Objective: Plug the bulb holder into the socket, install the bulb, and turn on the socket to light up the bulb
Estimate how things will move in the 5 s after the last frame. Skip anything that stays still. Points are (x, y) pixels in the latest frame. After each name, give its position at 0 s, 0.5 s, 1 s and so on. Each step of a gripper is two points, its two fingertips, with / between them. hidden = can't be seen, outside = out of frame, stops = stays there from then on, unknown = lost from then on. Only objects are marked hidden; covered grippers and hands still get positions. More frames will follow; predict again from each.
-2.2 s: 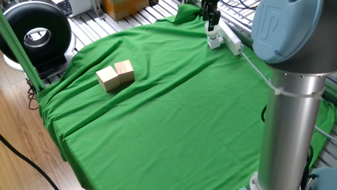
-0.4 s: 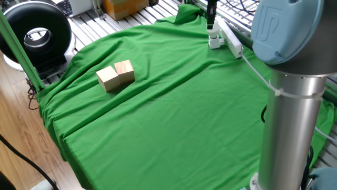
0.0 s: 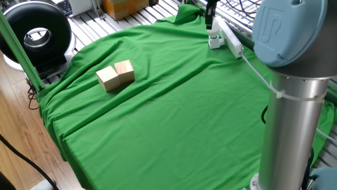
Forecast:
gripper: (209, 26)/(210, 26) (210, 26)/(210, 25) (210, 27)/(211, 23) (213, 27)/(213, 23) (215, 27)/(215, 23) (216, 28)/(217, 21) (214, 30)/(216, 20) (212, 31)/(213, 19) (205, 32)/(205, 20) (199, 37)/(199, 37) (201, 41)/(201, 41)

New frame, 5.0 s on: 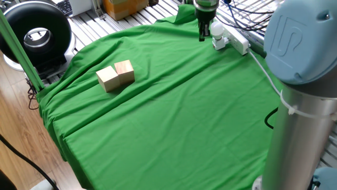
gripper: (201, 41)/(201, 41) (203, 43)/(203, 43) (202, 43)/(202, 43) (201, 45)/(201, 45) (198, 48)/(198, 48) (200, 46)/(200, 46) (203, 46)/(203, 45) (207, 45)/(207, 45) (210, 45)/(210, 45) (213, 44)/(213, 44) (219, 43)/(219, 42)

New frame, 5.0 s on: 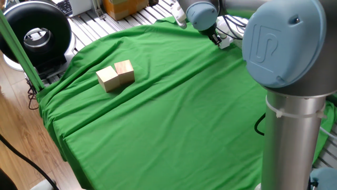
gripper: (219, 43)/(218, 42) (225, 41)/(225, 41) (227, 40)/(227, 40) (220, 43)/(220, 43) (215, 48)/(212, 45) (210, 44)/(205, 38) (214, 41)/(205, 33) (220, 41)/(210, 33) (219, 43)/(210, 35) (224, 37)/(214, 29) (225, 35)/(212, 26)

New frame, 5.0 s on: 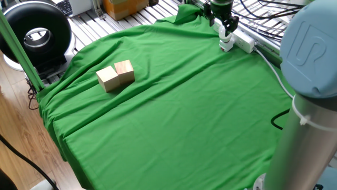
gripper: (226, 36)/(211, 26) (229, 38)/(214, 28) (230, 36)/(215, 27) (230, 35)/(218, 28) (226, 34)/(221, 31) (226, 33)/(225, 32) (227, 31)/(227, 31) (227, 30)/(227, 30) (225, 29)/(225, 29) stops

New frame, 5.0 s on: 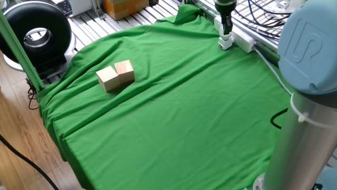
gripper: (224, 30)/(224, 30) (223, 29)/(223, 28) (222, 31)/(224, 23) (221, 34)/(224, 15) (219, 36)/(218, 19) (219, 40)/(211, 26) (223, 38)/(210, 27) (226, 34)/(211, 27) (229, 35)/(214, 30) (231, 32)/(215, 29) (227, 31)/(214, 29)

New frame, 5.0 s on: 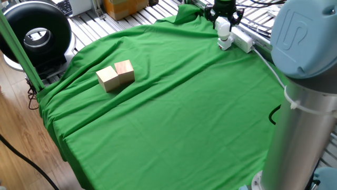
gripper: (228, 31)/(214, 29) (223, 31)/(218, 30) (222, 31)/(221, 31) (222, 31)/(222, 30) (221, 31)/(221, 31) (224, 28)/(223, 28) (225, 26)/(225, 26) (222, 27)/(222, 27) (219, 28)/(219, 28) stops

